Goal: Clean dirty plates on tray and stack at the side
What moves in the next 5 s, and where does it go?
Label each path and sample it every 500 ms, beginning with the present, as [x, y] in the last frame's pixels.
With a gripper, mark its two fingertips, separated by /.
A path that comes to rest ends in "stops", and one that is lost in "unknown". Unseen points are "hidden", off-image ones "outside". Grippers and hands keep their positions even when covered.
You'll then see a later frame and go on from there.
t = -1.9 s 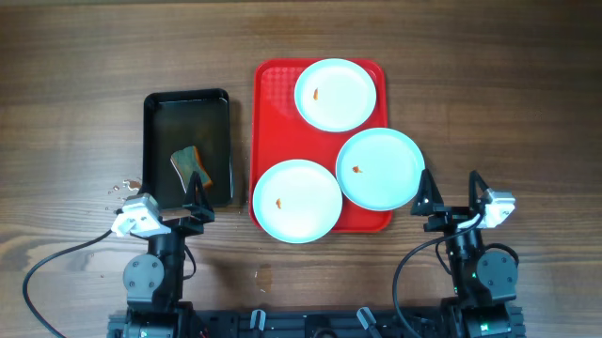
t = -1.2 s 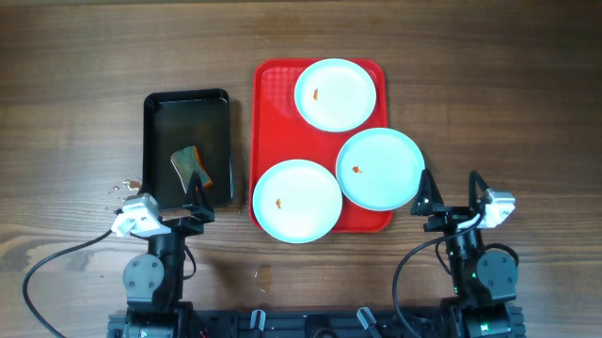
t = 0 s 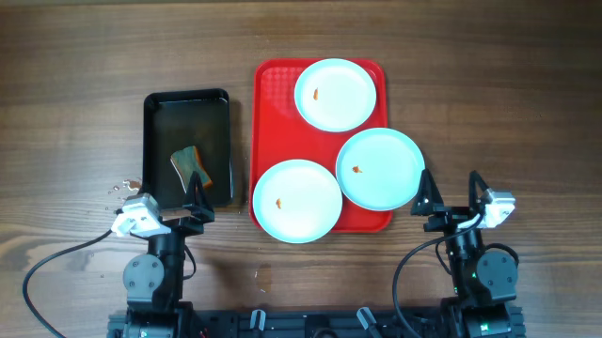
robot's left gripper: [148, 184]/[192, 174] [148, 184]/[192, 174] [148, 184]/[192, 174] [148, 184]/[192, 174] [148, 184]/[192, 174] [148, 184]/[192, 174] [148, 184]/[192, 174] [169, 170]/[213, 175] [164, 153]/[212, 146] [165, 184]/[201, 164] [187, 169]/[201, 162]
robot's right gripper: [426, 170]/[471, 172] [426, 170]/[471, 172] [426, 170]/[471, 172] [426, 170]/[471, 172] [426, 170]/[471, 172] [426, 170]/[471, 172] [428, 170]/[472, 172] [411, 175]/[447, 172] [405, 128]/[450, 133] [378, 141]/[410, 148] [369, 157]/[399, 158]

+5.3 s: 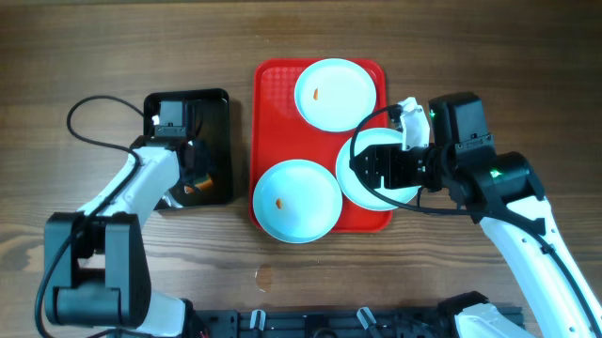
green and orange sponge: [193, 172] [196, 170] [200, 168] [208, 158] [232, 167] [256, 173] [269, 175] [281, 185] [292, 199] hidden hidden
light blue plate: [297, 201] [297, 201] [297, 201] [297, 201] [295, 200] [293, 198] [293, 198] [296, 197] [296, 194] [295, 191] [293, 188]
robot's left gripper: [194, 168]/[194, 168] [188, 158]/[207, 154] [203, 165]/[203, 165] [202, 146]/[202, 146] [231, 169]/[231, 169] [255, 173]/[255, 173] [265, 174]/[265, 174] [279, 186]/[279, 186] [287, 200]/[287, 200] [261, 189]/[261, 189] [246, 180]/[246, 180]
robot's right gripper: [352, 163]/[382, 159] [352, 162]/[382, 158] [353, 162]/[383, 158] [334, 190]/[353, 187] [331, 203]/[344, 203] [333, 188]/[339, 189] [334, 198]/[343, 199] [337, 199]/[337, 199] stops

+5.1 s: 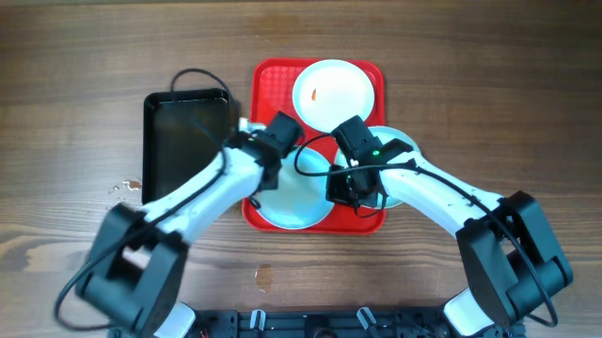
light blue plate: [293, 188] [295, 187] [295, 187] [294, 187] [298, 179] [305, 166] [313, 153] [304, 141] [306, 144] [306, 145] [318, 151]
robot's left gripper: [242, 174]/[242, 174] [197, 156]/[197, 156] [169, 181]/[196, 169] [170, 182]/[211, 164] stops
robot's right gripper: [337, 198]/[337, 198] [337, 193]/[341, 193] [348, 169]/[348, 169] [337, 170]/[343, 169] [330, 194]/[331, 194] [349, 162]/[349, 162] [350, 145]/[350, 145] [336, 137]/[337, 137] stops

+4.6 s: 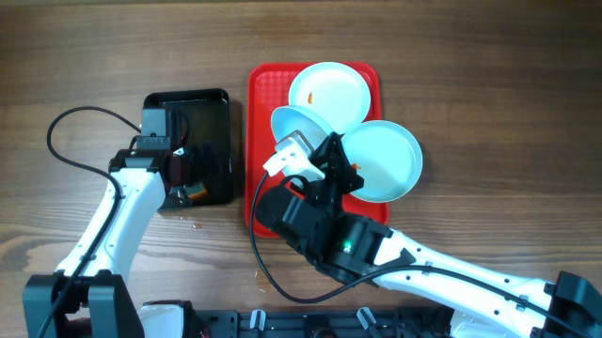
light blue plate: [306, 145] [322, 153] [369, 137] [447, 112] [479, 122] [475, 127] [471, 131] stops
pale green plate: [378, 161] [378, 161] [378, 161] [378, 161] [378, 161] [378, 161] [378, 161] [367, 168] [339, 178] [333, 176] [330, 180]
robot's left gripper: [170, 182]/[211, 164] [170, 182]/[211, 164] [170, 182]/[211, 164] [170, 182]/[211, 164] [170, 182]/[211, 164] [170, 182]/[211, 164] [184, 193]/[224, 175] [185, 199]/[225, 179] [161, 203]/[203, 180] [178, 188]/[197, 178] [194, 189]/[194, 189]
robot's right gripper: [334, 135]/[335, 135] [342, 130]/[342, 130] [391, 119]/[392, 119] [496, 138]/[496, 138] [511, 140]/[520, 152] [417, 148]/[432, 154] [416, 154]/[428, 157] [409, 172]/[409, 172] [382, 181]/[382, 181] [375, 173]/[376, 173] [373, 173]/[373, 173]

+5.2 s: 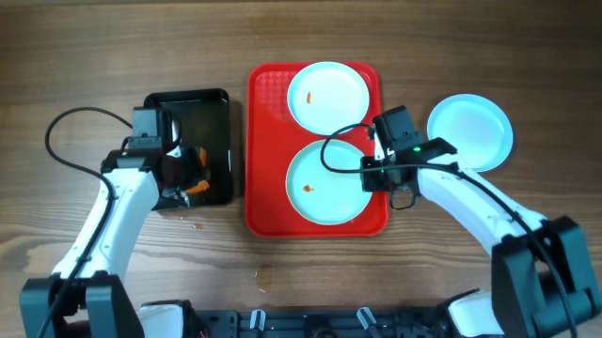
green and orange sponge: [196, 171] [205, 176] [219, 182] hidden hidden [222, 180] [231, 173] [280, 173] [311, 190] [308, 187] [295, 177]
robot's left gripper: [191, 176]/[191, 176] [195, 185]/[195, 185] [233, 155]/[233, 155] [257, 174]/[263, 172] [209, 183]/[227, 171] [222, 193]/[222, 193] [213, 178]/[213, 178] [287, 175]/[287, 175] [314, 197]/[314, 197] [300, 197]/[300, 197] [276, 181]/[276, 181]
robot's right gripper: [371, 177]/[371, 177] [368, 179]/[368, 179] [368, 180]/[368, 180] [365, 180]/[372, 180] [362, 180]/[375, 180] [362, 180]/[375, 180] [362, 180]/[374, 180] [362, 179]/[373, 178] [367, 178]/[369, 178] [365, 182]/[366, 182] [360, 185]/[361, 185]

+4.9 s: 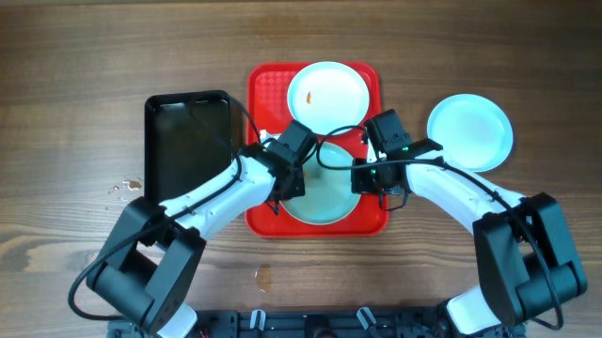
green and orange sponge: [295, 177] hidden hidden [200, 184] stops
pale green plate: [320, 183] [320, 183] [320, 187] [336, 180] [337, 171] [339, 145] [343, 140] [346, 138] [363, 130] [426, 120] [472, 131]
robot's left gripper: [280, 187]/[280, 187] [258, 173]/[258, 173] [196, 163]/[196, 162] [171, 188]/[214, 173] stops
robot's right gripper: [360, 185]/[361, 185] [361, 185]/[362, 185] [359, 184]/[359, 184] [379, 173]/[379, 173] [370, 160]/[370, 160] [369, 135]/[370, 135] [366, 131]/[367, 131] [368, 132]/[368, 132] [385, 125]/[385, 125] [473, 126]/[473, 126] [506, 146]/[512, 152]

